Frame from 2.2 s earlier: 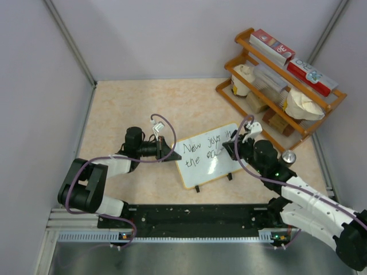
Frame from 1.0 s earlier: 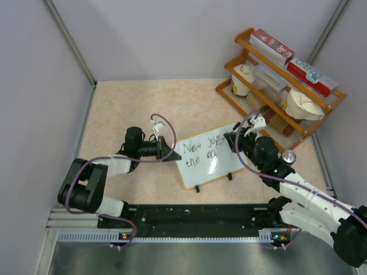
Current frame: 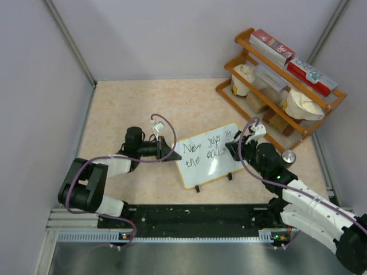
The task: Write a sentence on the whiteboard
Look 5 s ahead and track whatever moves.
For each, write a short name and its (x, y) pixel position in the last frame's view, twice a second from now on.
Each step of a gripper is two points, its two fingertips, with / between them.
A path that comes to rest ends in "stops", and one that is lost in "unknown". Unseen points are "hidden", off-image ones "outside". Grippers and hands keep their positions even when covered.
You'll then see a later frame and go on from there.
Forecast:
robot's right gripper: (227, 143)/(228, 143) (226, 141)/(227, 141) (229, 139)/(229, 138) (230, 138)/(230, 138) (227, 139)/(227, 139) (229, 139)/(230, 139) (231, 139)/(232, 139) (231, 137)/(232, 137) (231, 137)/(231, 137) (231, 140)/(231, 140) (232, 135)/(233, 135)

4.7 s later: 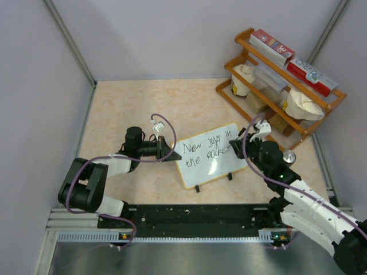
white marker with black cap: (233, 140) (233, 135) (235, 133) (235, 134) (234, 137) (234, 139) (234, 138) (235, 136) (236, 134) stops
robot's right gripper: (231, 141)/(232, 140) (231, 135)/(232, 135) (232, 134)/(232, 134) (234, 133)/(234, 133) (233, 135)/(233, 135) (232, 139)/(233, 139) (232, 138)/(233, 138) (233, 136)/(234, 136) (234, 132)/(235, 132) (235, 132)/(235, 132) (234, 136)/(235, 136)

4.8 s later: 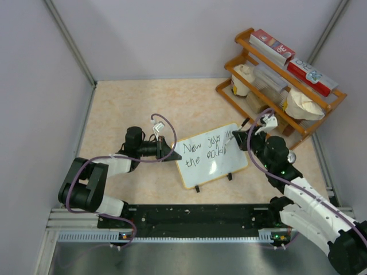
robot's right gripper: (235, 131)/(235, 131) (237, 138)/(238, 138) (235, 138)/(235, 137) (233, 136)/(233, 136) (233, 136)/(233, 136) (235, 134)/(236, 134) (235, 136)/(236, 136) (236, 138)/(237, 138) (237, 132)/(238, 132) (238, 133)/(239, 133) (235, 134)/(235, 133)

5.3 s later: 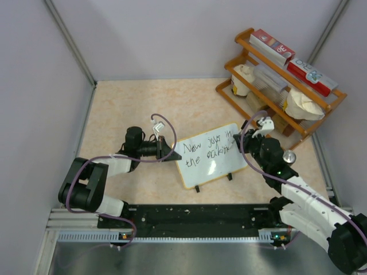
white marker with black cap: (238, 134) (239, 134) (239, 133) (239, 133) (239, 133) (238, 137) (236, 139) (239, 138) (242, 139) (238, 151) (237, 168)
robot's left gripper: (181, 157)/(181, 157) (181, 157)/(181, 157) (181, 157)/(181, 157) (181, 157)/(181, 157) (181, 157)/(181, 157) (181, 157)/(181, 157) (181, 157)/(181, 157) (181, 157)/(181, 157) (171, 146)/(178, 154) (154, 147)/(167, 149) (145, 146)/(160, 144)
robot's right gripper: (235, 135)/(236, 135) (237, 135)/(237, 135) (238, 134)/(238, 134) (237, 132)/(238, 132) (237, 134)/(238, 134) (236, 140)/(236, 140) (233, 140)/(234, 140) (238, 134)/(238, 134) (238, 139)/(239, 139) (235, 150)/(236, 150) (234, 173)/(234, 173)

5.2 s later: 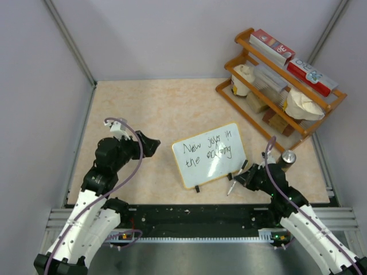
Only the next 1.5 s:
robot's right gripper: (235, 178)/(236, 178) (236, 174)/(244, 178) (236, 156)/(253, 161) (253, 138)/(274, 142)

